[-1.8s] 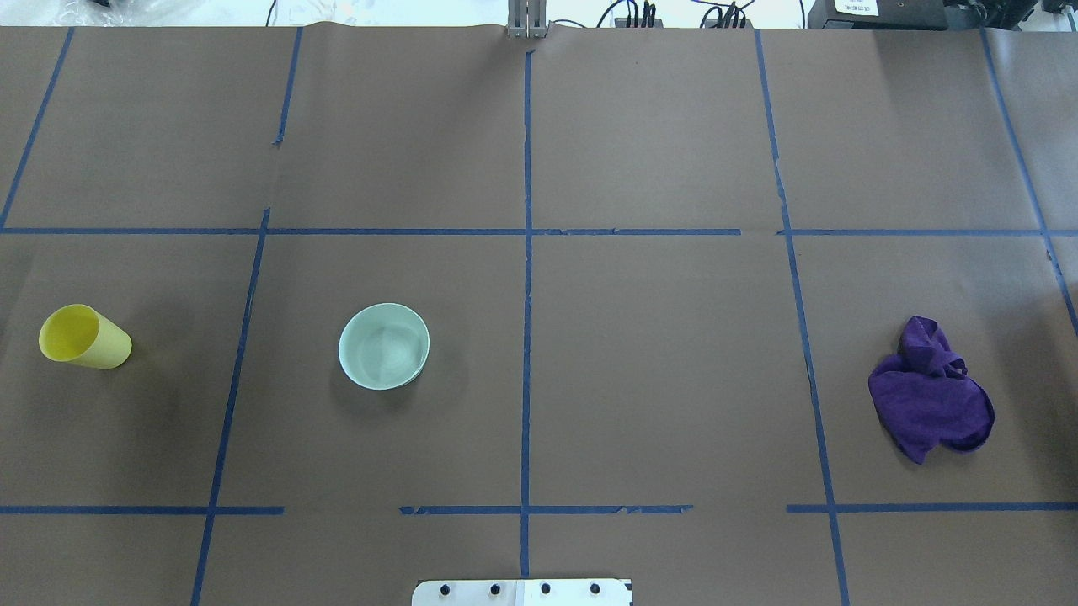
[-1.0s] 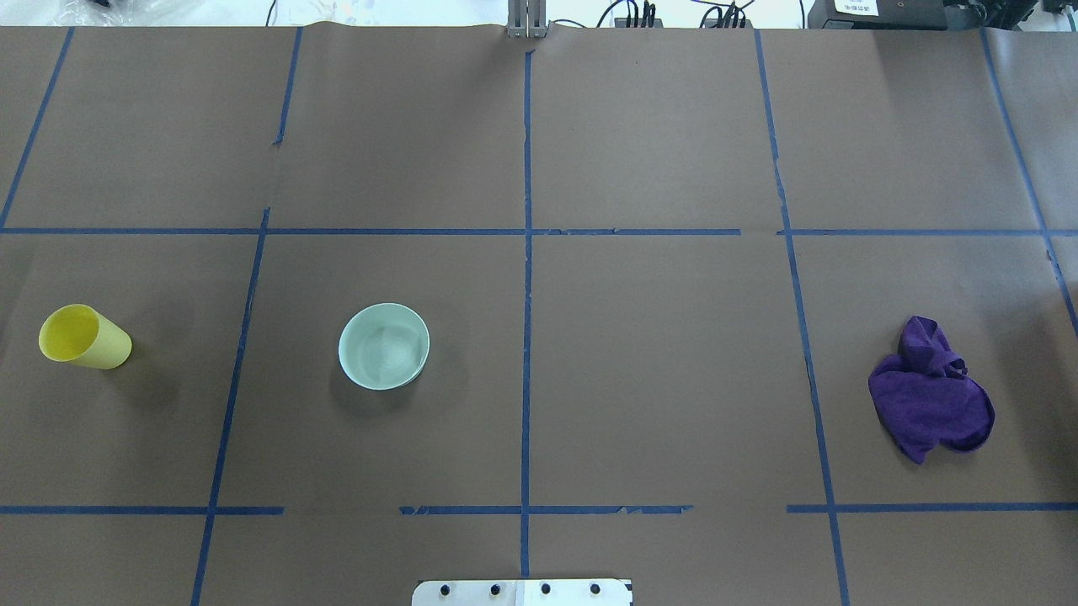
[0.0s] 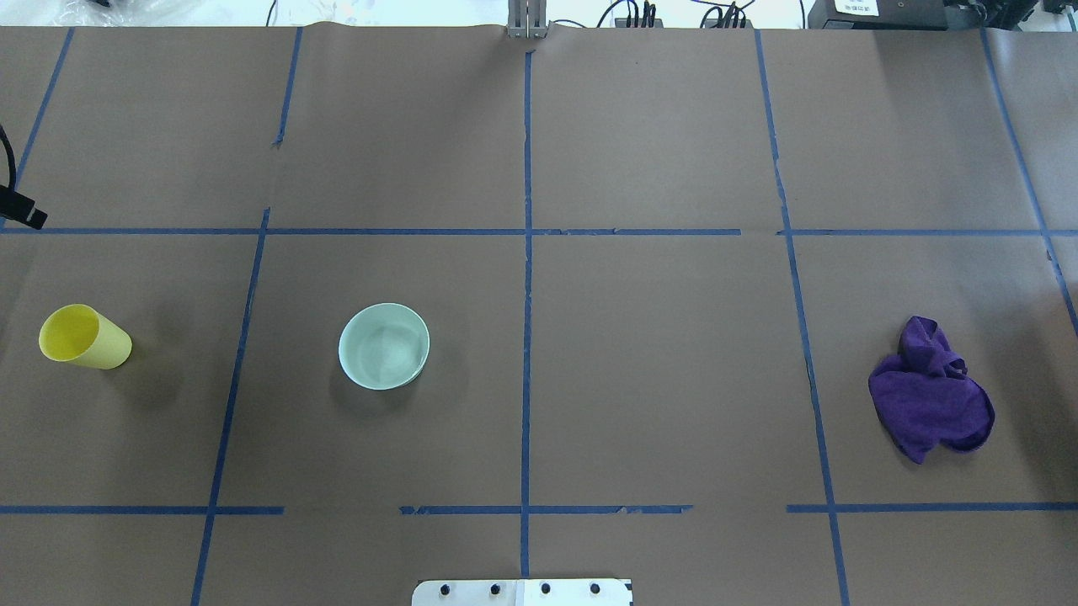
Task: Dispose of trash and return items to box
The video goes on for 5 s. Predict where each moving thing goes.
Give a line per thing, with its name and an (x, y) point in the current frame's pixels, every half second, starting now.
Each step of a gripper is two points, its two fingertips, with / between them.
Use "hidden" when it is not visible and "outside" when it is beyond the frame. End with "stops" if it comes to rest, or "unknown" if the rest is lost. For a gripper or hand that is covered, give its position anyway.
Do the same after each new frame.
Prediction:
yellow cup: (84, 337) (84, 337) (84, 337) (84, 337) (84, 337) (84, 337) (87, 333) (70, 333) (17, 292) hidden hidden
robot's left gripper: outside/(42, 224) (2, 263)/(62, 276) (3, 311)/(61, 325) (11, 317)/(68, 332) (33, 308)/(84, 321) (40, 313)/(80, 324) (59, 322)/(78, 328) (51, 325)/(52, 325) outside outside outside
robot's right gripper: outside outside outside outside outside outside outside outside (1042, 211)/outside (978, 263)/(1039, 267) (947, 332)/(1005, 328)

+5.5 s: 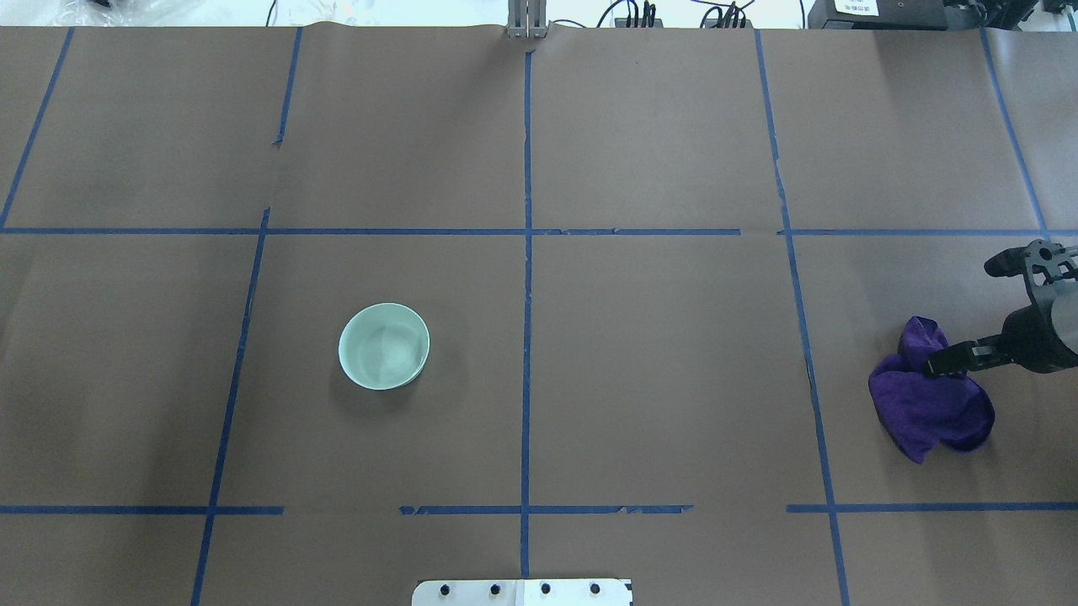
purple cloth: (930, 394) (930, 394) (935, 398) (959, 386) (999, 346) (1029, 304) (1050, 271) (1064, 260) (1069, 276) (1070, 295) hidden
robot's right gripper: (926, 367)/(981, 359) (932, 391)/(977, 384) (947, 388)/(951, 387) (980, 371)/(983, 371) (1022, 332)/(1025, 332) (1070, 288)/(1073, 288) outside outside outside outside outside

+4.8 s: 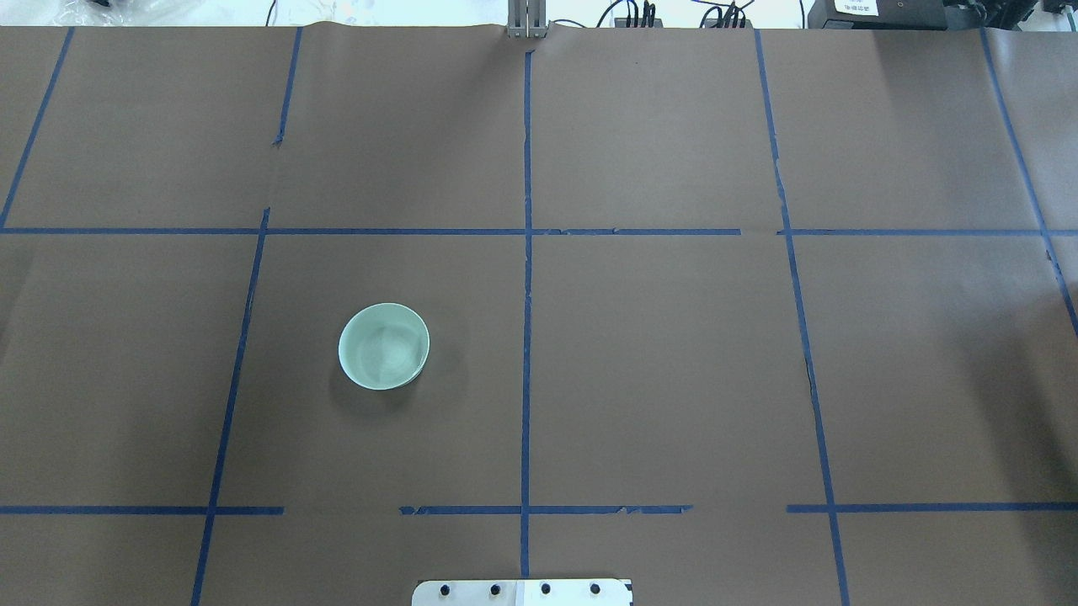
pale green bowl: (384, 347) (384, 347) (384, 347) (384, 347) (384, 347) (384, 347) (384, 347) (385, 346) (335, 299) (220, 218) (13, 162)
robot's left gripper: outside outside/(35, 244) (97, 284)/(151, 286) (183, 302)/(237, 299) (259, 319)/(313, 312) (319, 341)/(376, 335) (330, 352)/(377, 347) (350, 353)/(353, 352) (321, 316)/(323, 316) (176, 215)/(178, 215) outside

